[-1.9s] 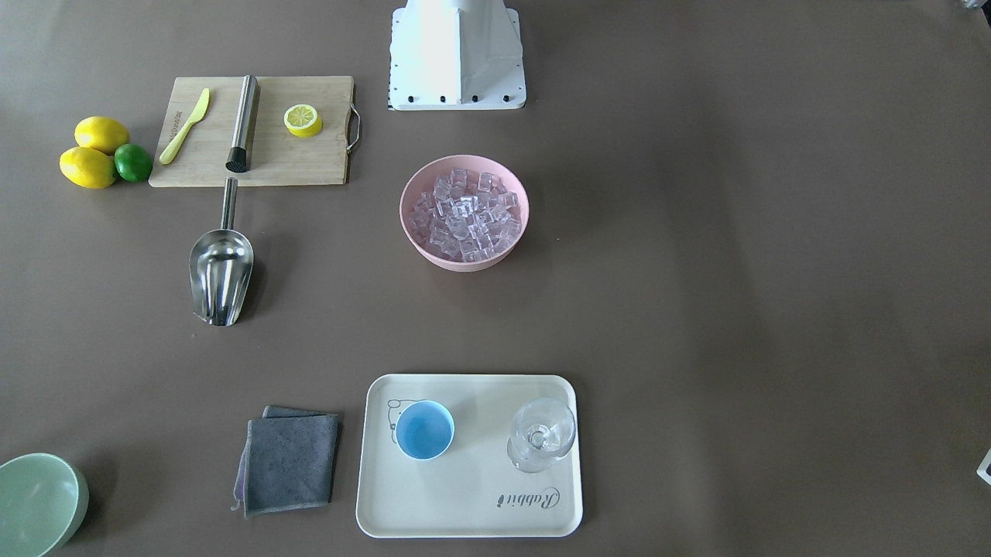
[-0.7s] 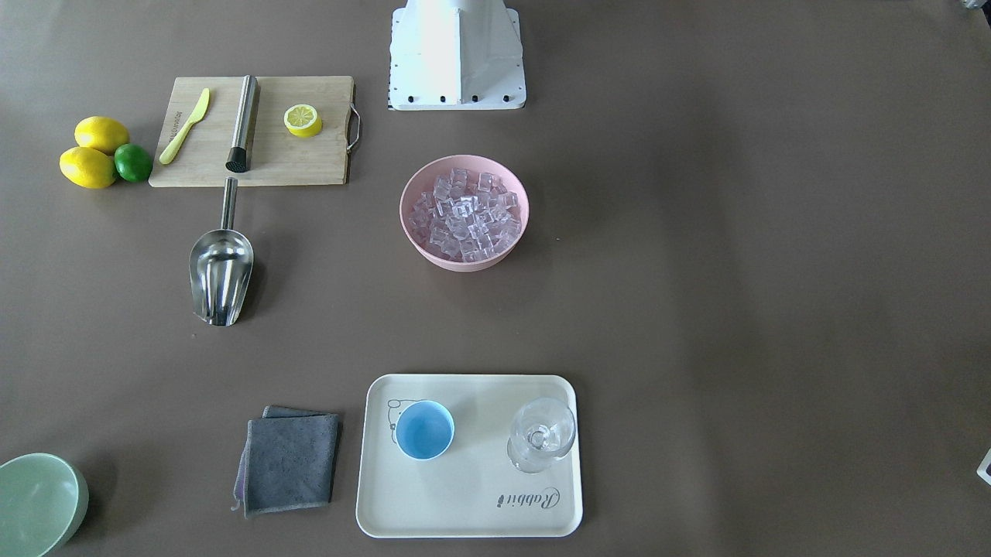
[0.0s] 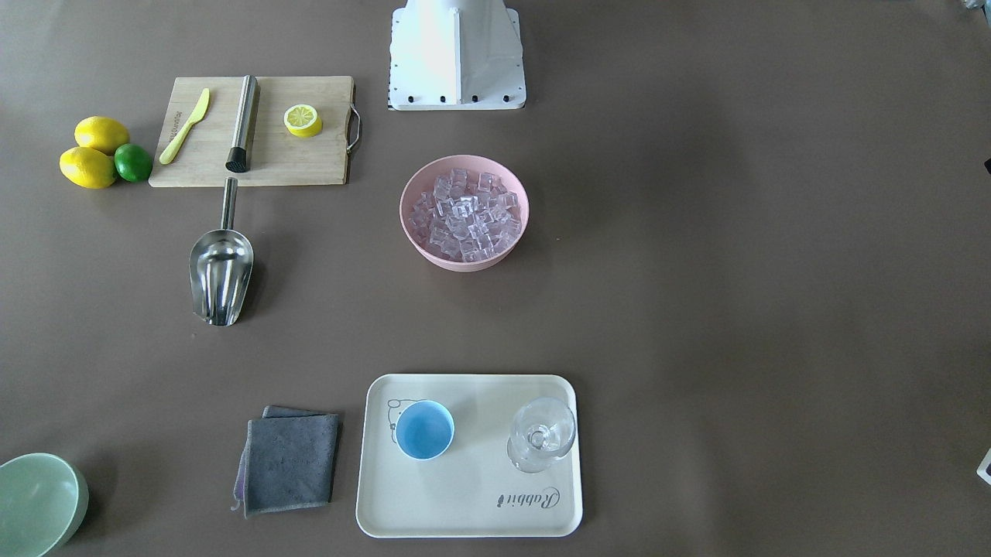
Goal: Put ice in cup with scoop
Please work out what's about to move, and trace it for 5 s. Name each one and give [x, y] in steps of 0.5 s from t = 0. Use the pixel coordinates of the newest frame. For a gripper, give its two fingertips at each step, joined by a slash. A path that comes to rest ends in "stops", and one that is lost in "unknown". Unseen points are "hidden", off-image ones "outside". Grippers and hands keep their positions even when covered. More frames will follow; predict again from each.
metal scoop: [223, 265] [223, 265] [223, 265] [223, 265] [223, 265] [223, 264] [224, 263] [221, 262] [187, 272] [181, 276] [183, 279]
robot's left gripper: outside outside/[943, 173] [919, 193]/[861, 172] [827, 197]/[773, 163] [725, 198]/[681, 158] [661, 194]/[626, 151] [627, 187]/[599, 145] [613, 194]/[598, 154] [597, 194]/[583, 161] [571, 171]/[557, 135] [561, 164]/[549, 128]
robot's right gripper: outside [137, 205]/[77, 211] [241, 196]/[184, 200] [260, 195]/[205, 197] [259, 203]/[206, 205] [257, 204]/[208, 204] [244, 205]/[229, 205] [247, 202]/[235, 202] [217, 206]/[204, 207] [151, 229]/[135, 232] [141, 226]/[125, 231]

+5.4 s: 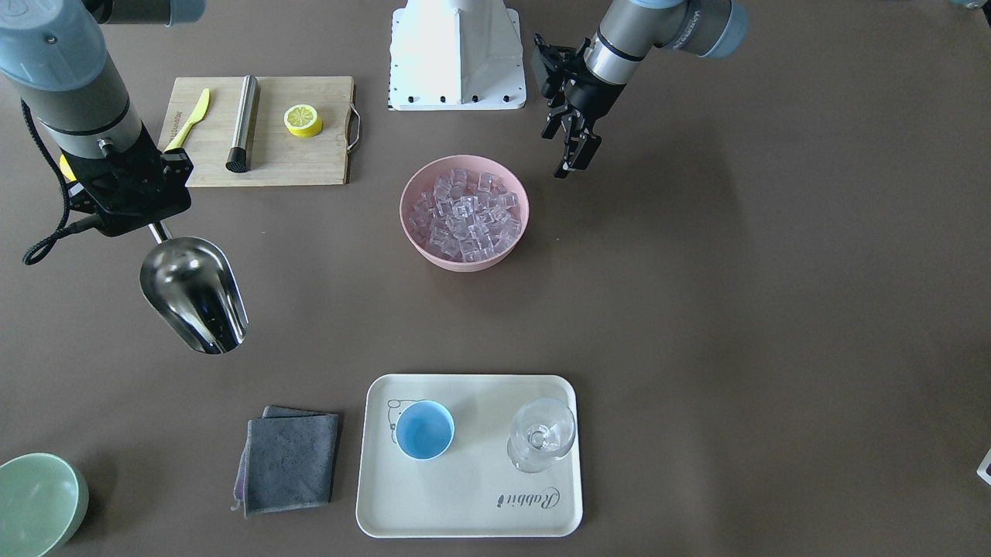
metal scoop: [184, 282] [264, 230] [322, 180] [354, 154] [377, 143] [387, 144] [393, 147] [399, 151] [408, 162] [420, 175] [428, 185]
robot's left gripper: [557, 180]/[545, 143] [565, 215]/[551, 174] [548, 226]/[536, 185] [545, 230]/[535, 188] [541, 230]/[531, 188] [537, 228]/[528, 187] [538, 229]/[529, 188] [539, 231]/[530, 190] stops
robot's right gripper: [161, 212]/[145, 218] [210, 167]/[196, 175] [255, 107]/[242, 115] [315, 83]/[304, 92] [312, 77]/[303, 87] [303, 75]/[294, 85] [325, 84]/[317, 94] [338, 88]/[330, 97] [350, 102]/[343, 111] [363, 122]/[357, 130] [367, 144]/[361, 152]

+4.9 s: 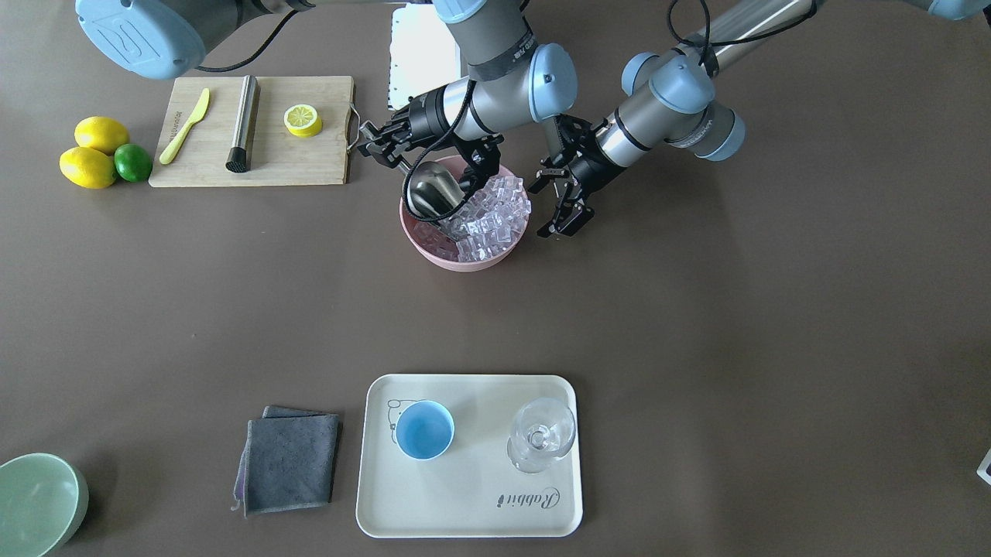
clear ice cubes: [475, 220] [466, 217] [461, 215] [460, 213] [461, 213] [461, 212] [461, 211] [460, 210] [460, 205] [461, 192] [460, 179]
robot's right gripper: [367, 140]/[361, 148] [352, 154]/[346, 162] [345, 166]/[339, 175] [347, 174]/[342, 183] [353, 183]/[348, 191] [355, 188]/[351, 196] [358, 184]/[353, 193] [354, 180]/[349, 189] [361, 179]/[355, 187] [365, 174]/[360, 182] [370, 166]/[364, 175]

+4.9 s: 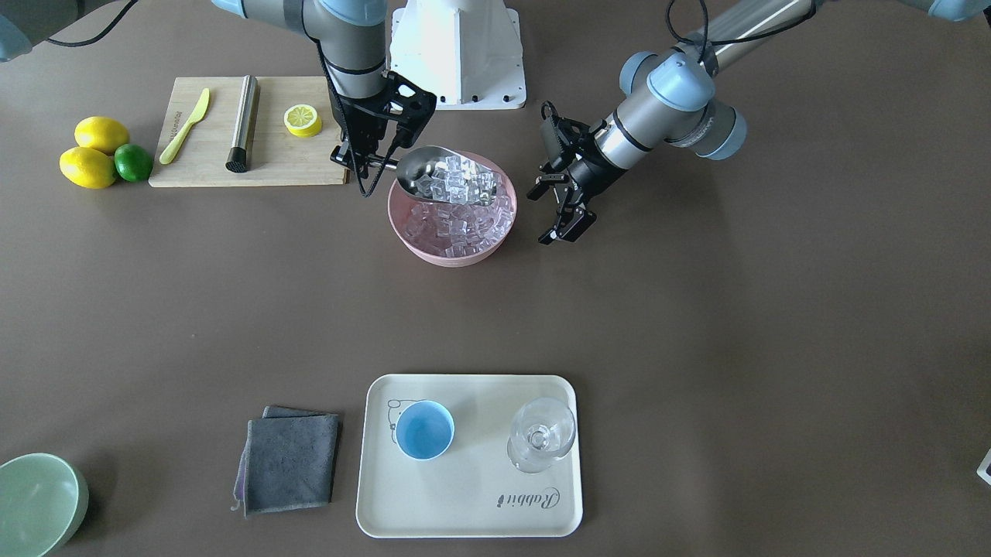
metal scoop: [435, 175] [438, 168] [437, 164] [397, 202] [357, 239] [333, 280] [348, 348] [352, 372] [357, 397] [367, 385] [378, 364]
clear ice cubes: [461, 181] [454, 172] [454, 170] [413, 213] [369, 254] [340, 297] [356, 363] [361, 391] [367, 418] [378, 408] [389, 387]
robot's left gripper: [542, 245]/[531, 204] [542, 243]/[531, 203] [555, 243]/[544, 200] [580, 246]/[565, 201] [602, 239]/[583, 194] [655, 230]/[627, 186] [753, 223]/[709, 183] [863, 204]/[804, 173] [966, 183]/[898, 161] outside/[976, 154] outside
robot's right gripper: [368, 167]/[363, 176] [373, 165]/[367, 174] [380, 161]/[373, 169] [356, 183]/[346, 190] [331, 208]/[318, 213] [318, 219]/[305, 225] [336, 268]/[321, 275] [350, 316]/[335, 323] [335, 308]/[320, 314] [349, 282]/[335, 288] [349, 261]/[335, 267]

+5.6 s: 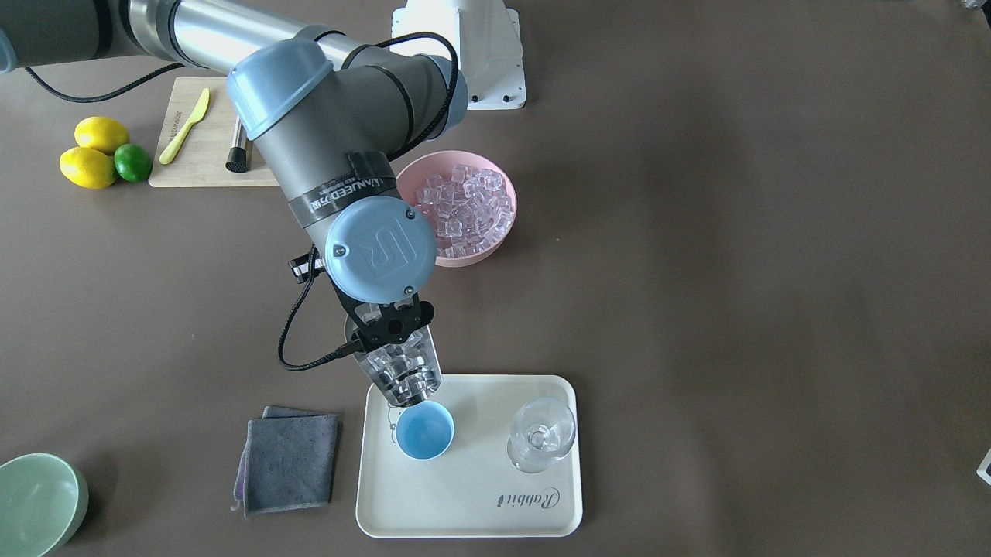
metal scoop: [392, 339] [391, 339] [391, 340] [394, 348] [392, 355] [386, 361] [380, 366] [375, 367] stops
clear ice cubes: [403, 364] [402, 364] [402, 366] [405, 375] [404, 382] [399, 388] [396, 392] [394, 393] [395, 395] stops
robot's right gripper: [349, 236]/[335, 243] [345, 235]/[331, 242] [334, 249]/[319, 257] [345, 255]/[330, 262] [333, 267]/[319, 275] [331, 272]/[317, 279] [338, 265]/[324, 273] [326, 269]/[312, 277] [317, 271]/[303, 279] [322, 268]/[308, 277] [306, 276]/[292, 286]

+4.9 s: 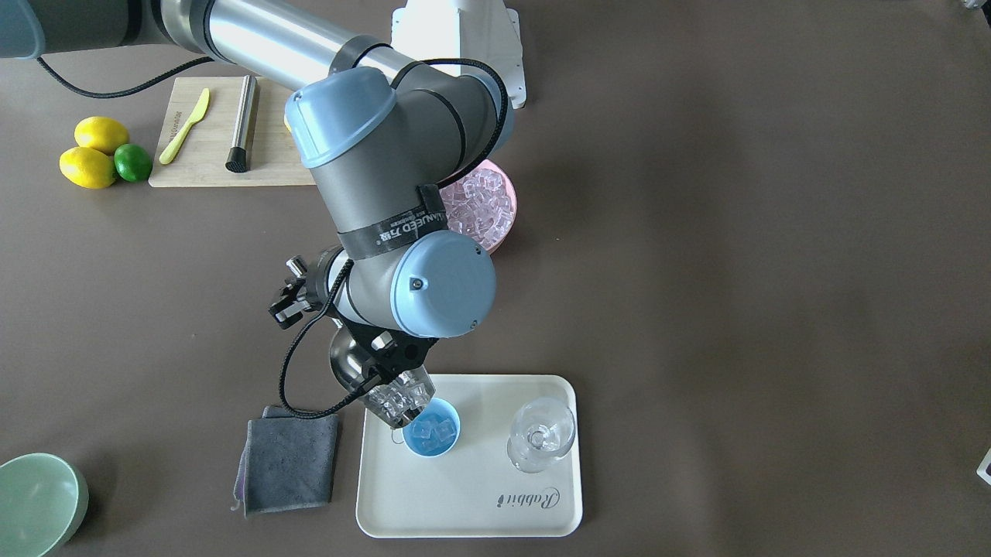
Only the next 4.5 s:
metal scoop: [373, 364] [360, 372] [364, 372] [366, 371] [367, 369] [365, 368] [364, 366] [323, 349] [259, 324] [195, 300]
clear ice cubes: [399, 399] [388, 409] [394, 411] [403, 415] [413, 420] [422, 423] [430, 426] stops
robot's right gripper: [308, 274]/[295, 284] [290, 285]/[277, 295] [292, 287]/[279, 297] [296, 286]/[284, 295] [295, 287]/[282, 297] [296, 287]/[283, 296] [290, 283]/[277, 291] [248, 271]/[232, 277] [205, 229]/[189, 232] [219, 214]/[205, 214]

